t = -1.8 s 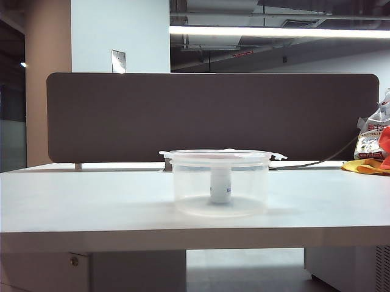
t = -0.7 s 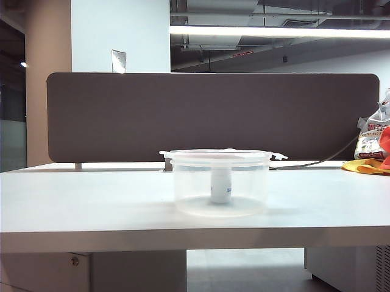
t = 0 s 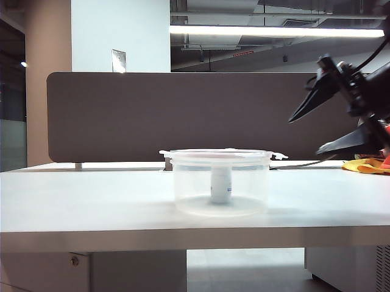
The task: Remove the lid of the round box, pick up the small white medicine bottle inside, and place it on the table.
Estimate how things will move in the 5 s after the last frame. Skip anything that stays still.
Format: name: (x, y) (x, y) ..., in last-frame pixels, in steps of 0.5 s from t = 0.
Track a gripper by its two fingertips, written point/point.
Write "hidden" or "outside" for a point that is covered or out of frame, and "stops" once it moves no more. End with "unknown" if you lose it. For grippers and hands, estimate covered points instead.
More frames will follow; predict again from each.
translucent round lid: (221, 156) (221, 156) (221, 156) (216, 156) (210, 149) (203, 136) (200, 120) hidden hidden hidden hidden
clear round plastic box: (221, 184) (221, 184) (220, 184) (216, 184) (212, 184) (209, 184) (213, 184) stops
small white medicine bottle: (221, 182) (221, 182) (220, 182) (216, 182) (211, 182) (207, 182) (211, 182) stops
robot's left gripper: outside outside outside outside outside outside outside outside outside (144, 58)/(145, 58) outside
robot's right gripper: (289, 120)/(316, 152) (272, 135)/(295, 168) (273, 140)/(286, 159) (278, 148)/(281, 152) (277, 143)/(278, 144) (264, 111)/(265, 113) (253, 78)/(253, 79) (244, 29)/(244, 30) (245, 34)/(245, 36) (243, 82)/(244, 83) (242, 63)/(242, 65)

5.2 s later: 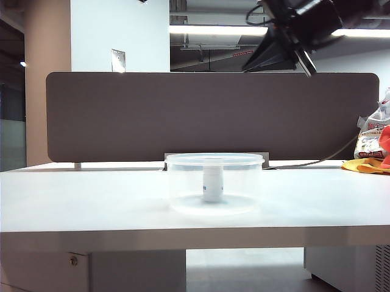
robot's left gripper: outside (143, 12)/(146, 10) (170, 101)/(177, 97) (185, 124)/(220, 101) (191, 130)/(224, 119) (196, 140)/(228, 130) (203, 146)/(231, 138) (201, 162)/(230, 157) (208, 165)/(227, 162) (212, 164)/(225, 161) (211, 163)/(224, 162)
robot's right gripper: (240, 68)/(241, 69) (220, 87)/(238, 91) (251, 109)/(282, 110) (281, 99)/(314, 102) (291, 104)/(325, 105) (291, 80)/(313, 85) outside outside stops

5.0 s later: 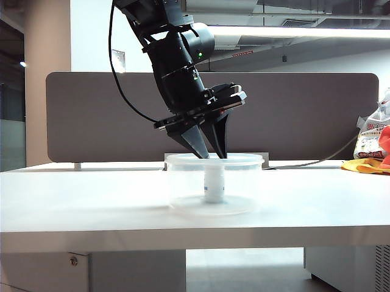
clear round plastic box: (214, 183) (214, 183) (214, 183) (211, 184) (205, 184) (202, 185) (199, 185) stops
small white medicine bottle: (214, 181) (196, 196) (196, 195) (193, 195) (189, 195) (186, 196) (184, 196) stops
robot's left gripper: (210, 163)/(224, 161) (210, 145)/(222, 143) (187, 158)/(213, 154) (195, 166)/(222, 161) (178, 177)/(206, 174) (173, 183)/(201, 180) (188, 183)/(215, 179) (199, 122)/(223, 114) (160, 51)/(182, 40) outside outside
robot's right gripper: outside outside outside outside outside outside outside outside (263, 73)/(264, 74) (217, 121)/(227, 123) (204, 114)/(214, 116)

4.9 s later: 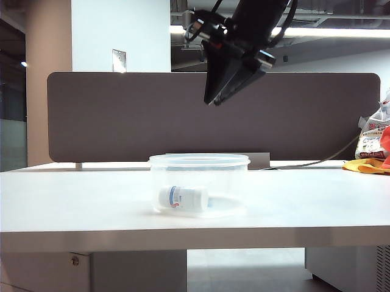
small white medicine bottle: (183, 198) (183, 198) (183, 198) (187, 196) (201, 192) (201, 191) (194, 168) (211, 142) (258, 117) (274, 127) (278, 170)
robot's right gripper: (205, 102)/(215, 104) (200, 153)/(218, 154) (180, 165)/(203, 170) (181, 192)/(206, 194) (185, 198)/(210, 197) (189, 197)/(204, 197) (183, 180)/(196, 180) (194, 136)/(205, 136) (246, 114)/(258, 115) (277, 125)/(289, 126) (271, 174)/(283, 176)

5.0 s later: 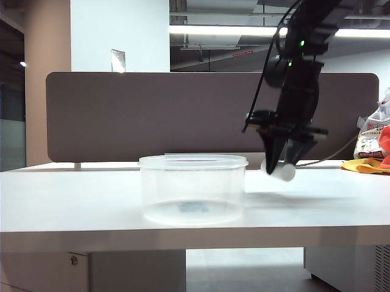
small white medicine bottle: (278, 169) (275, 184) stops
robot's left gripper: outside outside outside outside outside outside (55, 31)/(61, 30) outside outside outside outside
robot's right gripper: (271, 173)/(283, 174) (264, 185)/(284, 187) (255, 177)/(283, 181) (262, 103)/(266, 103) (278, 34)/(282, 36) outside outside outside outside stops

